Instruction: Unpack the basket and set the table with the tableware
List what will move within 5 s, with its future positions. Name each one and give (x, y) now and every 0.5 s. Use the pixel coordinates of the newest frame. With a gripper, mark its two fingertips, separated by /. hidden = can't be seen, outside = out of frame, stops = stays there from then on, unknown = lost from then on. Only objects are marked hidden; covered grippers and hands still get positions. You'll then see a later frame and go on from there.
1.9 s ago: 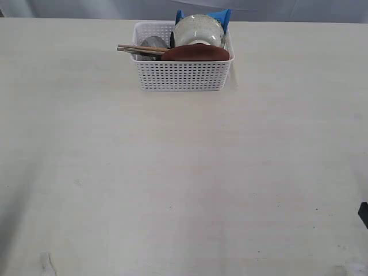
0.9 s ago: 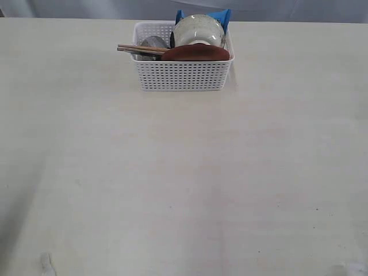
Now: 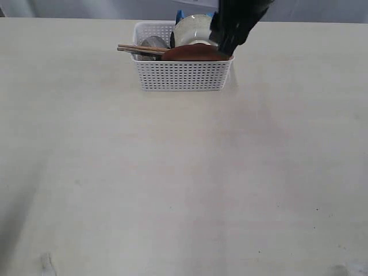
white plastic basket: (183, 56) (183, 56) (184, 56) (185, 55) (187, 53) (188, 53) (188, 51) stops
brown round plate: (195, 57) (195, 57) (196, 56) (198, 54) (202, 51) (205, 49) (210, 44) hidden hidden (282, 41) (276, 66)
wooden chopstick: (160, 49) (160, 49) (161, 48) (163, 47) (166, 46) (169, 45) (172, 45) (169, 38) (166, 33) stops
wooden chopstick: (159, 53) (159, 53) (160, 52) (162, 50) (166, 49) (169, 48) (172, 48) (176, 50) stops
blue chip bag: (203, 29) hidden hidden hidden hidden hidden hidden (194, 22) stops
robot's right gripper: (215, 40)/(227, 10) (198, 62)/(202, 35) (202, 56)/(202, 44) (207, 54)/(206, 43) (214, 45)/(211, 34) (217, 43)/(215, 32) (222, 41)/(219, 30) (231, 13)/(229, 7) outside (300, 27)/(301, 21) (284, 94)/(284, 89)

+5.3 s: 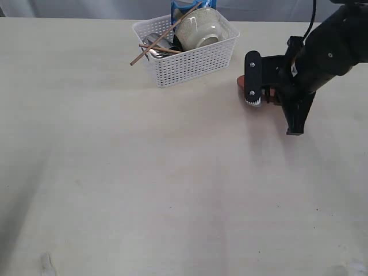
wooden chopstick: (166, 33) (166, 33) (166, 33) (166, 33) (166, 33) (166, 33) (164, 33) (159, 36) stops
pale ceramic bowl: (198, 30) (198, 30) (198, 30) (198, 30) (198, 30) (198, 30) (197, 30) (190, 33) stops
robot's right gripper: (280, 101)/(280, 97) (275, 119)/(276, 89) outside outside (189, 14)/outside (207, 23)/(207, 3) (202, 27)/(200, 7) (188, 43)/(187, 29) (225, 23)/(234, 12) (238, 19)/(256, 16) (229, 33)/(243, 30)

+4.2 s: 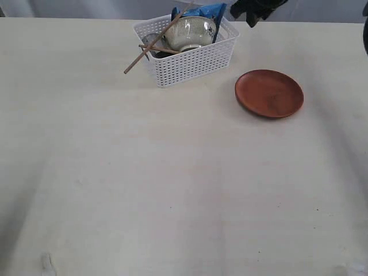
white plastic basket: (186, 49) (186, 49) (186, 50) (181, 53) (172, 56) (166, 58) stops
wooden chopstick: (159, 37) (158, 38) (158, 38) (152, 41) (135, 45) (125, 48) stops
wooden chopstick: (177, 52) (177, 53) (177, 53) (170, 56) (157, 59) (148, 60) stops
pale ceramic bowl: (190, 34) (190, 35) (190, 35) (186, 38) (177, 43) (171, 45) stops
blue chip bag: (198, 25) (198, 26) (199, 26) (195, 29) (184, 33) (178, 36) (178, 36) (178, 36) (178, 36) (178, 36) hidden
steel cup: (157, 45) (157, 46) (157, 46) (151, 48) (141, 51) (134, 53) (134, 53) (134, 53) (134, 53) (134, 53) hidden
robot's right gripper: (247, 25)/(260, 18) (227, 29)/(245, 26) (230, 34)/(245, 31) (227, 48)/(230, 47) (211, 52)/(213, 52) (210, 41)/(235, 36) (140, 38)/(142, 10) (145, 52)/(142, 25) (133, 65)/(137, 40) (119, 71)/(114, 46) (128, 63)/(122, 40)

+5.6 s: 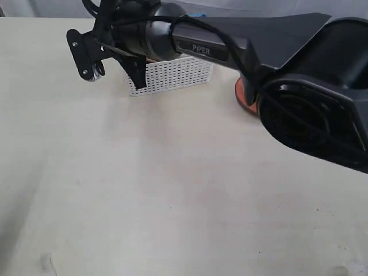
wooden chopstick: hidden (208, 16) (354, 88) (327, 106) (319, 109) (314, 109) stops
wooden chopstick: (148, 60) (148, 60) (148, 60) (148, 60) (148, 60) (148, 60) (148, 60) (147, 59) (154, 44) (211, 25) (318, 22)
robot's right gripper: (131, 50)/(130, 48) (192, 13)/(193, 10) (345, 80)/(348, 80) (333, 75)/(359, 75) outside (119, 45)/(130, 21) (122, 57)/(129, 35) (130, 56)/(131, 51) (122, 35)/(122, 32) outside outside

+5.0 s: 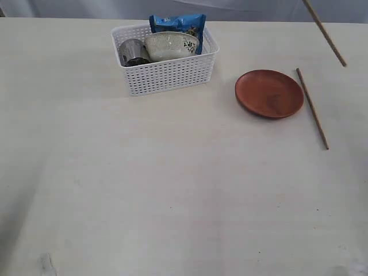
wooden chopstick: (318, 22) (332, 100) (324, 96) (318, 103) (315, 106) stops
pale ceramic bowl: (172, 47) (172, 47) (172, 47) (172, 47) (172, 47) (172, 47) (171, 47) (167, 45) (161, 37) (166, 16) (227, 32)
blue chip bag: (177, 36) (177, 36) (177, 36) (177, 36) (177, 36) (177, 36) (179, 34) (190, 24) (190, 30) (187, 37) (186, 36)
robot's right gripper: outside (322, 64)/(324, 64) (312, 65)/(314, 65) (306, 47)/(327, 47) (220, 23)/(231, 7) (169, 33)/(174, 12) (174, 50)/(178, 31) (175, 59)/(176, 55) (156, 59)/(156, 57) (154, 27)/(154, 25) (225, 32)/(226, 30)

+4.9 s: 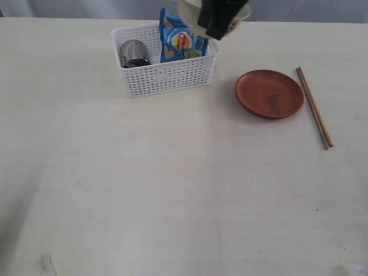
pale ceramic bowl: (214, 10) (282, 118) (284, 145) (285, 172) (286, 177) stops
blue chip bag: (186, 36) (186, 36) (186, 36) (186, 36) (186, 36) (186, 36) (184, 37) (178, 40) stops
robot's right gripper: (201, 24)/(202, 21) (269, 149)/(270, 146) (275, 191)/(276, 188) (273, 203)/(274, 197) (256, 192)/(266, 163) (211, 37)/(239, 26) (186, 18)/(202, 2) (177, 36)/(187, 20) (170, 34)/(174, 5) (170, 37)/(172, 23) (172, 26)/(172, 25)

